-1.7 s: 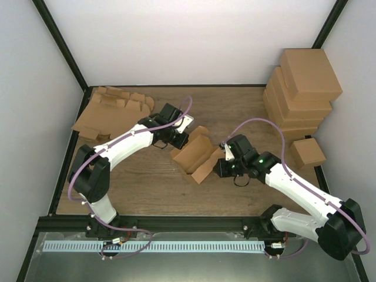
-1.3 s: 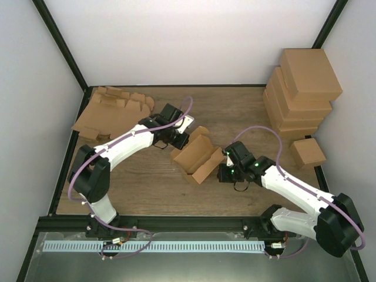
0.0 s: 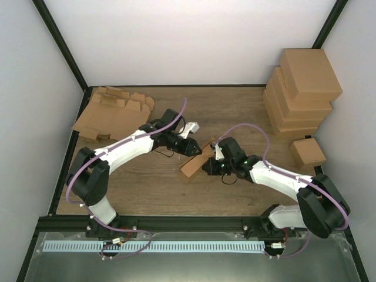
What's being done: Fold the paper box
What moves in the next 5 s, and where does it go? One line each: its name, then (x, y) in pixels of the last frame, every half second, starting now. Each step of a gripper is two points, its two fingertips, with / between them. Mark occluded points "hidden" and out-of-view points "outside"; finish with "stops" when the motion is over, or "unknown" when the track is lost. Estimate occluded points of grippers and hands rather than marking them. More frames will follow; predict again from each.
small brown cardboard box: (198, 162) (199, 162) (200, 162) (200, 161) (200, 161) (199, 161) (196, 161) (196, 163) (195, 167) (194, 169) (193, 171)
robot's left gripper: (196, 151)/(201, 152) (192, 156)/(204, 161) (192, 158)/(203, 164) (194, 156)/(205, 163) (189, 152)/(205, 162) (192, 148)/(208, 160) (192, 151)/(203, 162) (192, 154)/(200, 163) (191, 162)/(196, 168) (190, 165)/(195, 174) (188, 157)/(191, 178)
robot's right gripper: (203, 168)/(203, 168) (203, 168)/(204, 168) (209, 165)/(209, 165) (217, 149)/(221, 149) (214, 143)/(224, 139) (212, 141)/(223, 135) (211, 146)/(217, 143) (212, 147)/(218, 143) (214, 136)/(221, 132) (214, 137)/(223, 131) (214, 149)/(221, 143)

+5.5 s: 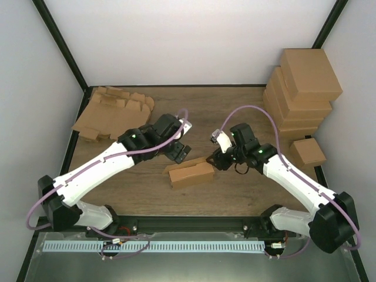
robot's left gripper: (169, 134)/(187, 150) (161, 168)/(171, 171) (162, 169)/(171, 171) (164, 173)/(168, 174) (167, 172)/(168, 172) stops
robot's right gripper: (207, 160)/(214, 153) (211, 159)/(215, 155) (211, 159)/(214, 158) (212, 159)/(213, 159) (211, 160)/(212, 159) (211, 160)/(211, 159) (212, 161)/(212, 161) stops

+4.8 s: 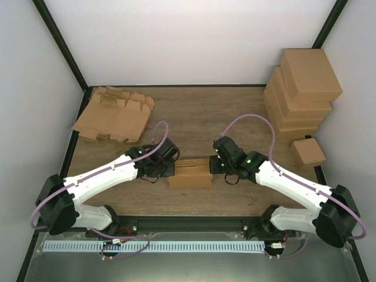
small brown cardboard box: (190, 174) (190, 174) (191, 175) (190, 175) (189, 174) (185, 157) (184, 156) (184, 158) stops
robot's left gripper: (168, 170)/(169, 170) (168, 169)/(168, 169) (168, 171)/(169, 171) (167, 173)/(168, 173) (166, 172)/(167, 172) (160, 149)/(161, 148) (161, 153)/(161, 153) (161, 154)/(162, 154) (161, 154)/(162, 154) (159, 158)/(165, 156) (155, 161)/(166, 159)
robot's right gripper: (211, 164)/(211, 164) (211, 163)/(212, 163) (212, 164)/(212, 164) (211, 166)/(211, 166) (210, 164)/(210, 164) (205, 143)/(205, 143) (203, 145)/(204, 145) (204, 147)/(204, 147) (204, 147)/(204, 147) (205, 149)/(205, 149) (206, 155)/(213, 154)

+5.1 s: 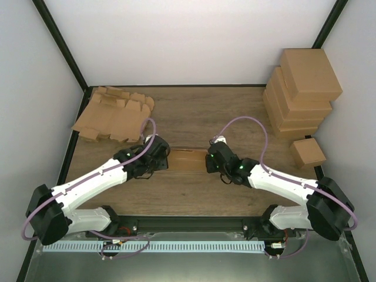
robot's left gripper: (156, 160)/(167, 159) (160, 156)/(164, 155) (168, 133)/(168, 133) (173, 147)/(173, 147) (175, 153)/(175, 153) (175, 145)/(176, 145) (176, 153)/(176, 153) (174, 150)/(174, 150) (174, 153)/(174, 153) (172, 157)/(172, 157) (171, 158)/(172, 158)
robot's right gripper: (206, 158)/(214, 156) (199, 154)/(212, 151) (197, 143)/(197, 143) (195, 148)/(195, 148) (195, 155)/(195, 155) (198, 143)/(198, 143) (198, 152)/(198, 152) (198, 150)/(198, 150) (197, 154)/(197, 154) (197, 152)/(197, 152) (197, 155)/(197, 155)

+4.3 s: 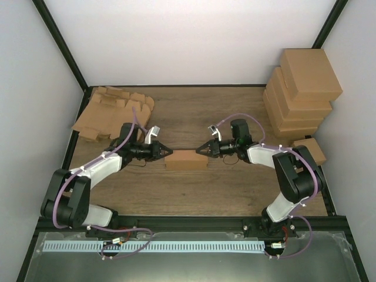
small brown cardboard box: (186, 160) (186, 160) (186, 161) (187, 162) (188, 162) (188, 162) (189, 163) (190, 165) (208, 152) (245, 131) (255, 130)
robot's left gripper: (172, 152)/(173, 152) (172, 158)/(172, 158) (170, 165)/(171, 165) (159, 167)/(169, 163) (165, 173)/(172, 168) (170, 172)/(172, 171) (168, 172)/(168, 172) (167, 172)/(168, 172) (160, 162)/(171, 157) (160, 155)/(170, 152) (160, 157)/(171, 154)
robot's right gripper: (197, 151)/(197, 151) (196, 155)/(196, 155) (201, 161)/(201, 161) (207, 167)/(214, 168) (204, 156)/(215, 157) (201, 158)/(211, 159) (203, 151)/(215, 153) (204, 158)/(209, 161) (215, 152)/(221, 157) (256, 134)/(258, 143) (266, 126)/(269, 146)

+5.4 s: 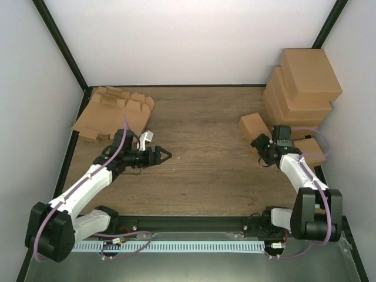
small brown cardboard box: (256, 130) (260, 129) (265, 128) (269, 128) (268, 126) (268, 125) stops
robot's left gripper: (161, 158)/(172, 155) (161, 156)/(172, 154) (161, 157)/(172, 154) (161, 157)/(172, 154) (161, 156)/(172, 154) (160, 156)/(172, 153) (160, 156)/(171, 153) (160, 156)/(172, 153) (160, 154)/(172, 152) (162, 153)/(174, 150) (162, 150)/(174, 146)
robot's right gripper: (253, 141)/(262, 152) (242, 143)/(243, 143) (254, 137)/(254, 137) (257, 128)/(258, 128) (262, 136)/(262, 136) (270, 151)/(270, 151) (269, 139)/(269, 139) (263, 131)/(263, 131) (249, 114)/(249, 114) (254, 110)/(254, 110) (253, 108)/(255, 109)

